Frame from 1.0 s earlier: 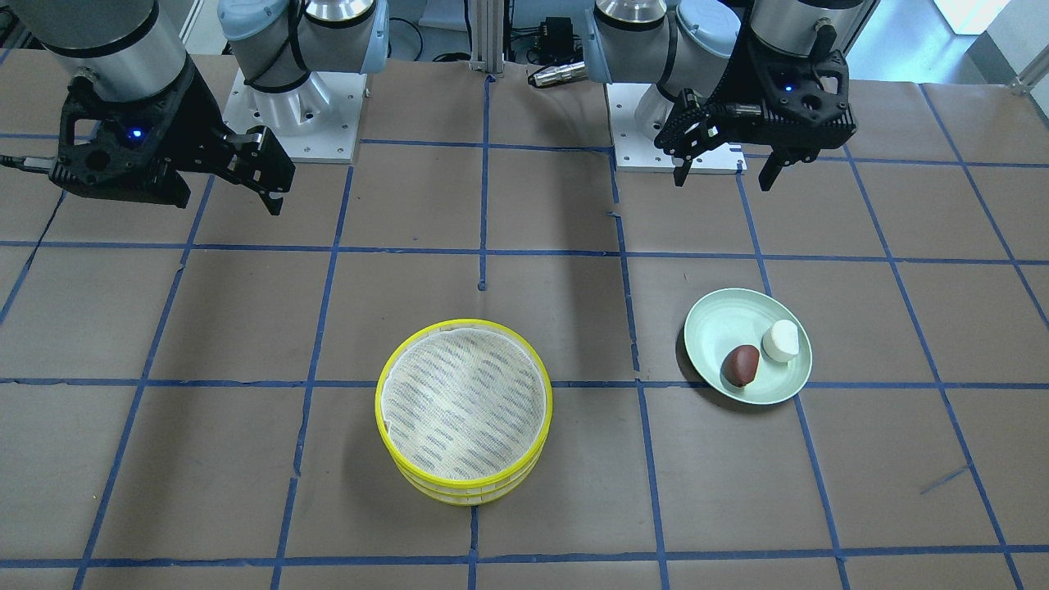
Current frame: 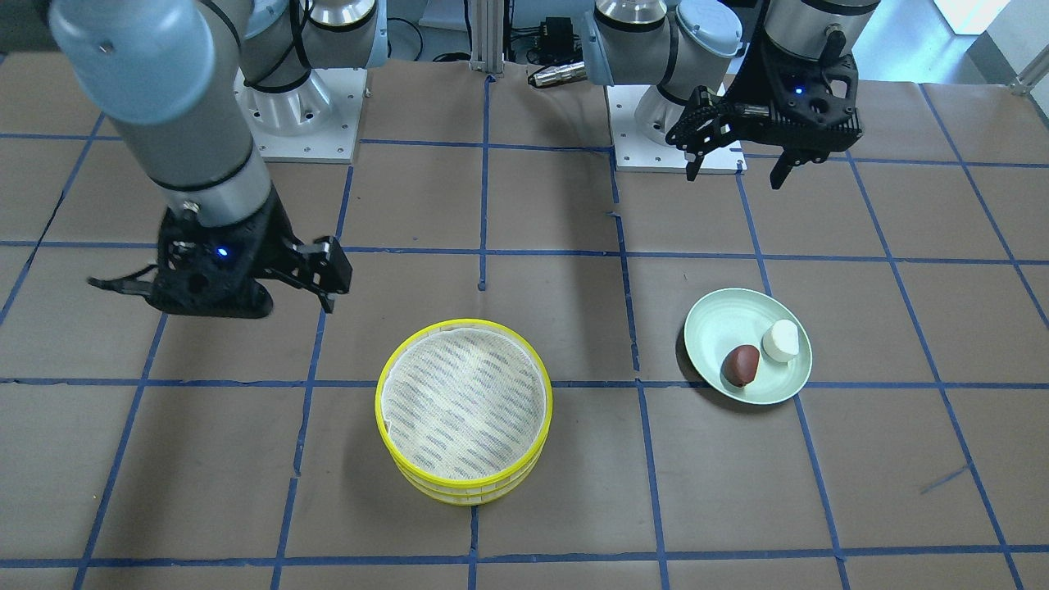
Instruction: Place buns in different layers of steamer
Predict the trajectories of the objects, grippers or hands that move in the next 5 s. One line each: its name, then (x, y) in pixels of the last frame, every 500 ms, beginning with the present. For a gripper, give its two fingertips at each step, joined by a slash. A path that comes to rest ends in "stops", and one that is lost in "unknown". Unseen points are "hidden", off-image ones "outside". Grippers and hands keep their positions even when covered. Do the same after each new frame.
yellow-rimmed steamer layer: (464, 406) (462, 406) (460, 406) (433, 406) (383, 404) (329, 406) (267, 414) (252, 415) (239, 416) (226, 416) (262, 415)
white bun: (782, 339) (782, 339) (782, 339) (782, 339) (782, 339) (782, 339) (782, 339) (718, 352) (652, 365) (585, 378) (553, 392)
robot's left gripper: (768, 186)/(691, 179) (829, 203)/(758, 193) (834, 261)/(774, 250) (822, 305)/(766, 297) (812, 313)/(758, 309) (805, 319)/(757, 316) (794, 328)/(762, 326) (793, 340)/(789, 340) (755, 338)/(750, 337) (595, 351)/(591, 351) (497, 392)/(484, 394)
robot's right gripper: (323, 301)/(240, 297) (390, 397)/(319, 392) (393, 408)/(342, 404) (370, 400)/(364, 399) (346, 390)/(339, 390) (230, 396)/(223, 396) (180, 403)/(173, 403) (145, 403)/(138, 403) stops

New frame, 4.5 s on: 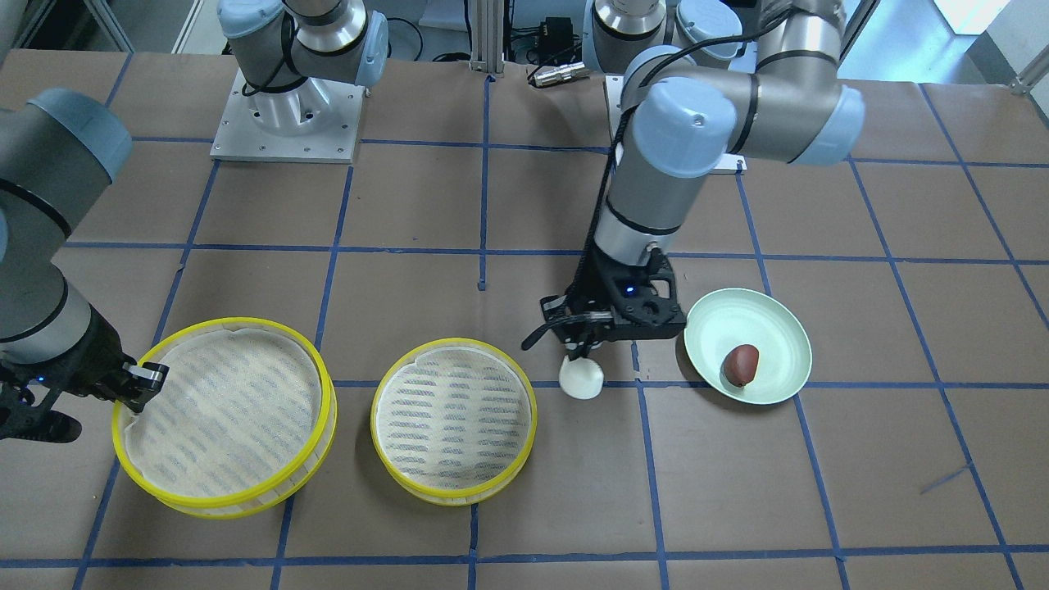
yellow-rimmed steamer layer: (225, 416) (265, 415) (306, 414) (346, 413) (382, 410) (418, 407) (454, 403) stops
white bun: (580, 379) (550, 393) (521, 407) (491, 421) hidden hidden hidden hidden hidden hidden hidden
brown bun: (741, 364) (741, 364) (741, 364) (741, 364) (741, 364) (741, 364) (741, 364) (721, 357) (700, 350) (653, 352) (579, 364)
robot's left gripper: (583, 356)/(579, 356) (496, 393)/(480, 395) (528, 387)/(467, 391) (688, 375)/(622, 374) (772, 345)/(712, 343) (764, 347)/(711, 345) (758, 357)/(713, 354) (751, 365)/(745, 365) (749, 347)/(743, 347) (615, 332)/(611, 332) (486, 343)/(464, 347)
robot's right gripper: (137, 402)/(130, 401) (138, 400)/(131, 399) (139, 397)/(132, 396) (256, 386)/(249, 385) (367, 379)/(361, 377) (376, 378)/(370, 376) (376, 377)/(370, 375) (376, 376)/(369, 374) (383, 380)/(350, 370) (308, 357)/(233, 340) (265, 241)/(180, 230)

